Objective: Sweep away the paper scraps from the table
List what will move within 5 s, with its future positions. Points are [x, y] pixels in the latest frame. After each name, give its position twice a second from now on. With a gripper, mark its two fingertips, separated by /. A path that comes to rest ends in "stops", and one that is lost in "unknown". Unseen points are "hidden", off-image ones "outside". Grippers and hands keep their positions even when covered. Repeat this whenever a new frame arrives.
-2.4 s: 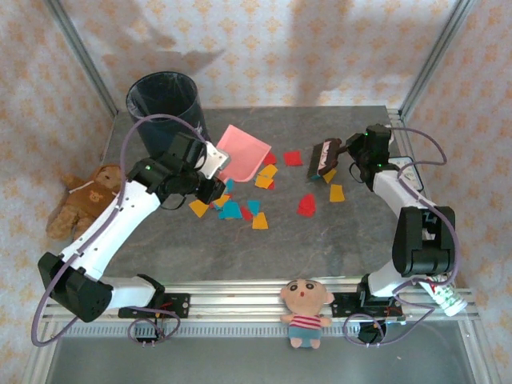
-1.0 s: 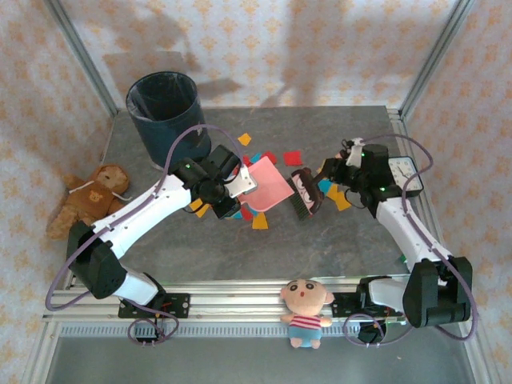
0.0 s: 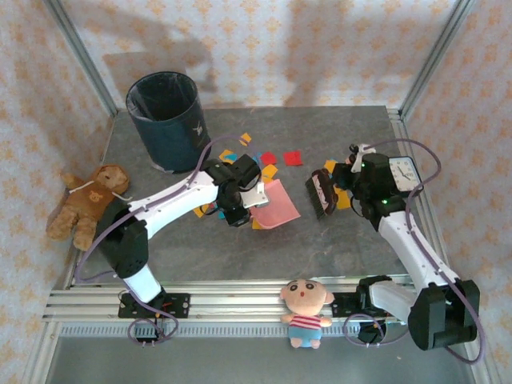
pink dustpan: [272, 205] [282, 208] [286, 207] [288, 206] [291, 204] [291, 203] [290, 203] [289, 203] [288, 203] stops
brown hand brush: [324, 190] [349, 190] [360, 198] [361, 200] [360, 200] [359, 200] [359, 200] [355, 199] [352, 196] [348, 193] [332, 195]
red paper scrap: hidden [320, 194] [320, 194] [320, 194] [320, 194] [320, 194] [320, 194] [319, 194] [319, 194] [315, 193] [297, 197]
yellow paper scrap: [342, 201] [342, 201] [342, 201] [342, 201] [342, 201] [342, 201] [342, 201] [339, 200] [336, 199] [331, 197] [312, 201]
yellow paper scrap: [336, 190] [336, 190] [336, 190] [336, 190] [336, 190] [336, 190] [336, 190] [333, 189] [330, 188] [325, 186] [309, 189]
blue paper scrap: hidden [329, 182] [329, 182] [329, 182] [329, 182] [329, 182] [329, 182] [328, 181] [326, 180] [322, 179] [308, 178]
robot's left gripper: [240, 217]/[242, 221] [252, 216]/[254, 220] [258, 212]/[260, 216] [259, 211]/[261, 215] [262, 210]/[265, 216] [260, 209]/[265, 218] [261, 210]/[266, 219] [261, 215]/[262, 218] [260, 211]/[262, 215] [255, 207]/[257, 211] [259, 204]/[261, 208]
robot's right gripper: [338, 167]/[343, 168] [360, 166]/[366, 168] [368, 173]/[374, 174] [365, 172]/[371, 173] [365, 172]/[371, 173] [364, 172]/[370, 173] [364, 172]/[370, 173] [363, 171]/[369, 172] [360, 168]/[366, 170] [356, 168]/[362, 169] [339, 168]/[344, 169]

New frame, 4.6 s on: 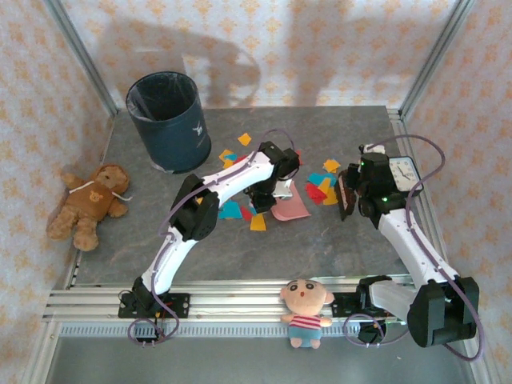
pink dustpan: [286, 201] [288, 199] [288, 199] [286, 198] [285, 195] [283, 194] [285, 193] [286, 193] [286, 185] [285, 159] [271, 127]
brown hand brush: [347, 193] [329, 196] [328, 195] [328, 188] [325, 179] [320, 173] [308, 180] [318, 171] [338, 179] [348, 185] [344, 189]
red paper scrap: [314, 193] [294, 198] [286, 200] [284, 199] [282, 197] [281, 194] hidden hidden hidden [269, 169] [253, 141]
yellow paper scrap: [330, 197] [309, 202] [301, 206] [299, 204] [297, 202] [294, 199] [286, 201] [286, 202] [288, 193] [286, 170] [272, 139]
yellow paper scrap: [324, 186] [307, 189] [299, 196] [296, 196] [294, 193] [292, 192] [282, 196] [282, 198] [283, 190] [281, 165] [266, 134]
blue paper scrap: [322, 179] [306, 177] [304, 179] [304, 180] [304, 180] [303, 182] [295, 194] [297, 194] [297, 183] [294, 154] [277, 119]
robot's left gripper: [256, 206]/[257, 210] [259, 204]/[261, 208] [257, 207]/[259, 211] [251, 202]/[253, 206] [252, 202]/[254, 206] [253, 202]/[256, 205] [256, 203]/[258, 206] [256, 204]/[258, 208] [257, 200]/[260, 204] [255, 181]/[258, 184] [247, 156]/[250, 159]
robot's right gripper: [355, 168]/[361, 169] [335, 169]/[341, 169] [335, 171]/[340, 171] [346, 155]/[352, 156] [332, 143]/[338, 143] [322, 147]/[328, 146] [312, 153]/[317, 153] [325, 145]/[330, 145] [350, 155]/[356, 156] [359, 161]/[365, 162] [354, 165]/[360, 166]

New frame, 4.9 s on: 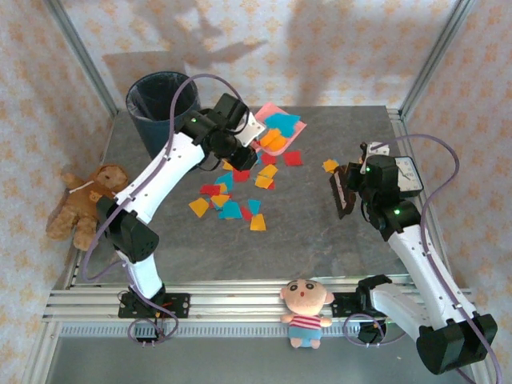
pink dustpan: [275, 130] [241, 106] [208, 83] [188, 71] [185, 76] [181, 75] [177, 72] [172, 73] [168, 72] [166, 72] [167, 83]
brown hand brush: [345, 189] [342, 191] [340, 192] [340, 194] [340, 194] [340, 195] [339, 196] [338, 196] [337, 197] [328, 198] [305, 201]
red paper scrap: [258, 144] [226, 120] [202, 100] hidden hidden hidden hidden hidden hidden hidden hidden
yellow paper scrap: [277, 142] [244, 116] [213, 91] [188, 80] [182, 85] [177, 84] [176, 83] hidden hidden hidden hidden
yellow paper scrap: [270, 138] [237, 113] [205, 91] [182, 83] [179, 88] hidden hidden hidden hidden hidden hidden
blue paper scrap: [282, 123] [247, 96] [213, 71] [186, 61] [178, 71] [170, 76] [167, 77] [166, 79] hidden hidden hidden
robot's left gripper: [248, 159]/[251, 162] [225, 134]/[229, 136] [204, 120]/[208, 119] [194, 108]/[197, 106] [194, 111]/[196, 107] [194, 102]/[195, 98] [195, 100]/[195, 96] [193, 95]/[192, 91] [190, 90]/[187, 85] [188, 84]/[184, 80] [193, 90]/[191, 86]
robot's right gripper: [354, 165]/[360, 166] [352, 166]/[358, 167] [350, 167]/[356, 168] [350, 169]/[356, 170] [350, 169]/[356, 170] [350, 169]/[356, 170] [349, 170]/[355, 171] [348, 170]/[354, 171] [347, 170]/[353, 171] [347, 171]/[353, 172] [343, 169]/[349, 170]

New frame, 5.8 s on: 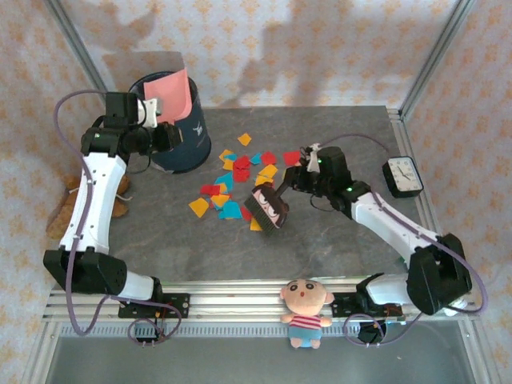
pink dustpan: [169, 99] [173, 119] [181, 130] [191, 136] [216, 147] [242, 168] [257, 190] [271, 211] [282, 223] [286, 222] [281, 220]
brown hand brush: [270, 206] [250, 205] [250, 204] [272, 204] [303, 198] [317, 196] [329, 201] [341, 206] [338, 207] [319, 205] [318, 204]
yellow paper scrap: [258, 223] [258, 223] [260, 225] [279, 224] [311, 218] [324, 217] [325, 217] [324, 216] [316, 214] [298, 213] [284, 212]
blue paper scrap: [230, 210] [229, 210] [234, 210] [255, 208] [288, 200] [308, 197] [310, 197] [311, 196] [308, 195] [302, 193] hidden
blue paper scrap: [225, 181] [225, 181] [226, 180] [231, 182] [250, 187] [250, 187] hidden hidden hidden hidden hidden
red paper scrap: [210, 190] [210, 190] [216, 189] [236, 188] [270, 181] [286, 178] [288, 177] [289, 176] [288, 174] [284, 170] [282, 168]
yellow paper scrap: [220, 200] [219, 199] [225, 199] [248, 196] [282, 188] [300, 184] [301, 184] [302, 184] [300, 182] [297, 177] [296, 175]
yellow paper scrap: [263, 182] [263, 182] [263, 182] [264, 181] [280, 176] [296, 173] stops
robot's left gripper: [174, 138]/[179, 137] [169, 162]/[174, 162] [177, 170]/[182, 170] [183, 173]/[188, 173] [201, 182]/[206, 183] [222, 199]/[226, 202] [234, 220]/[237, 223] [246, 231]/[248, 235] [251, 233]/[253, 237] [256, 233]/[258, 236] [251, 231]/[253, 234]
robot's right gripper: [285, 175]/[289, 176] [259, 174]/[263, 175] [262, 175]/[266, 176] [288, 174]/[293, 175] [314, 170]/[320, 171] [325, 167]/[331, 168] [347, 165]/[353, 166] [354, 179]/[361, 179] [340, 180]/[346, 180] [319, 178]/[324, 178] [324, 178]/[330, 178]

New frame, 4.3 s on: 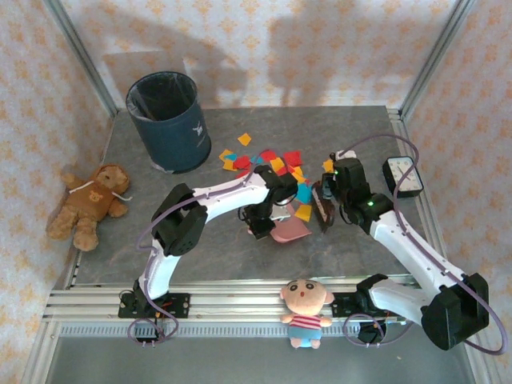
pink dustpan: [286, 222] [286, 222] [272, 217] [272, 214] [273, 210] [272, 209] [268, 208] [267, 204] [269, 206] [270, 207] [270, 210]
brown hand brush: [324, 204] [311, 206] [329, 199] [318, 197] [308, 195] [301, 197] [312, 192] [319, 186] [314, 191] [309, 196] [303, 197]
yellow paper scrap: [303, 212] [291, 214] [274, 208] [274, 204] [274, 201] hidden hidden hidden hidden hidden [262, 212]
blue paper scrap: [302, 193] hidden [290, 187] [286, 186] [283, 186] [278, 190] [277, 188] [276, 186] [274, 190] [273, 193] [271, 197]
blue paper scrap: hidden hidden [303, 202] [297, 202] [291, 202] [283, 206] [278, 207] [278, 204] [280, 206] [283, 208] [283, 211]
yellow paper scrap: [298, 178] [297, 176] [294, 174] [292, 174] [291, 174] [290, 175] [290, 177] [290, 178] [286, 182] [282, 187] [278, 191]
yellow paper scrap: [295, 171] [295, 171] [295, 171] [295, 172] [294, 172] [293, 172] [294, 173] [293, 173] [288, 175] [284, 177] [281, 178]
robot's left gripper: [254, 232]/[257, 236] [255, 232]/[258, 235] [242, 228]/[244, 231] [235, 226]/[238, 229] [241, 223]/[244, 226] [244, 222]/[247, 226] [237, 221]/[240, 224] [239, 217]/[242, 220] [243, 214]/[246, 217] [244, 215]/[247, 219] [239, 225]/[242, 229]
robot's right gripper: [328, 177]/[334, 177] [318, 179]/[324, 179] [334, 174]/[340, 174] [333, 167]/[339, 167] [312, 167]/[318, 167] [302, 173]/[307, 172] [316, 164]/[322, 164] [316, 155]/[322, 155] [302, 157]/[308, 156] [298, 170]/[303, 169] [311, 171]/[316, 170]

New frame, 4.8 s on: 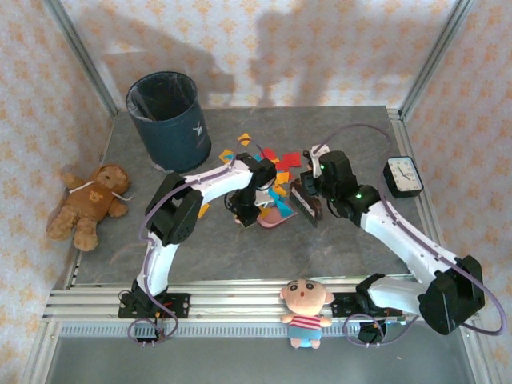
pink dustpan: [271, 208] [269, 212] [268, 214] [267, 213] [267, 213] [267, 213] [268, 212] [270, 207] [274, 185] [270, 151] [250, 115]
brown hand brush: [306, 199] [297, 194] [286, 198] [292, 198] [302, 191] [300, 193] [294, 196] [299, 194] [322, 190] [323, 191] [319, 194]
yellow paper scrap: [263, 210] [260, 214] [259, 215] [259, 214] [259, 214] [259, 214] [260, 214] [261, 211] [264, 192] [259, 160] [240, 125]
blue paper scrap: [272, 195] [270, 200] [269, 204] [270, 204] [270, 205] [270, 205] [271, 207] [273, 203] [275, 180] [270, 144] [248, 105]
blue paper scrap: [284, 210] [282, 214] [278, 216] [277, 215] [278, 216] [279, 216] [281, 216] [283, 211] [288, 188] [284, 152] [263, 113]
yellow paper scrap: [279, 190] [277, 194] hidden hidden [276, 197] [276, 197] [277, 199] [279, 195] [281, 172] [274, 136] [252, 97]
robot's left gripper: [242, 222]/[244, 225] [238, 227]/[241, 230] [238, 227]/[241, 230] [238, 226]/[240, 229] [238, 227]/[240, 230] [238, 227]/[241, 230] [240, 226]/[243, 229] [241, 225]/[244, 228] [243, 208]/[246, 211] [242, 176]/[245, 179] [227, 145]/[231, 147]
robot's right gripper: [305, 174]/[311, 172] [307, 166]/[313, 165] [290, 172]/[295, 171] [296, 169]/[302, 168] [309, 166]/[315, 165] [301, 167]/[307, 166] [293, 171]/[298, 170] [304, 166]/[310, 165] [332, 163]/[338, 163] [329, 167]/[335, 167] [324, 170]/[330, 170]

